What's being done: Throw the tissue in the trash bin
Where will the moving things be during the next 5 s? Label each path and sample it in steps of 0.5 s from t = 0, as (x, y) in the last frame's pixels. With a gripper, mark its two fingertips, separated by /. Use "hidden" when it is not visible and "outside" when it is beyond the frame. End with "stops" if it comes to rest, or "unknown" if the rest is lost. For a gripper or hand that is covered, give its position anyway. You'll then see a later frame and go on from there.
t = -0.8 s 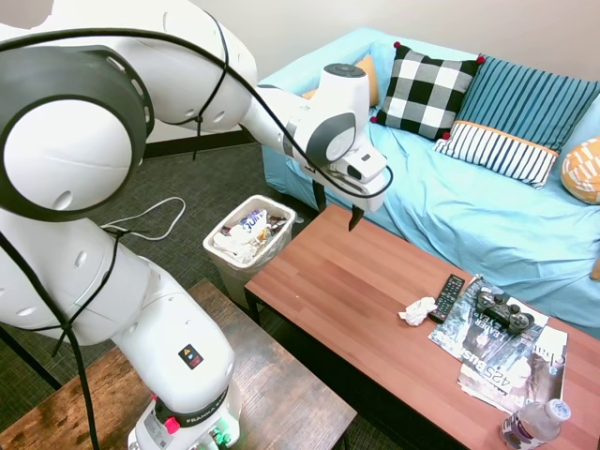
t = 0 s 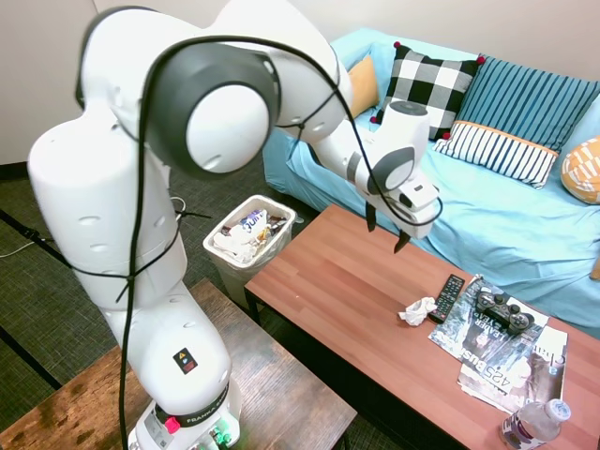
crumpled white tissue: (417, 311) (417, 311) (417, 311) (416, 311) (414, 309) (399, 284) (340, 224) (275, 195) (247, 207) (247, 214) (247, 212)
gripper: (397, 249)/(375, 229) (421, 293)/(403, 272) (423, 319)/(408, 297) (421, 326)/(408, 303) (416, 317)/(408, 303) (410, 299)/(408, 295) (345, 221)/(345, 220) (272, 193)/(272, 193) (246, 211)/(246, 211) (248, 214)/(248, 214) (252, 211)/(249, 210)

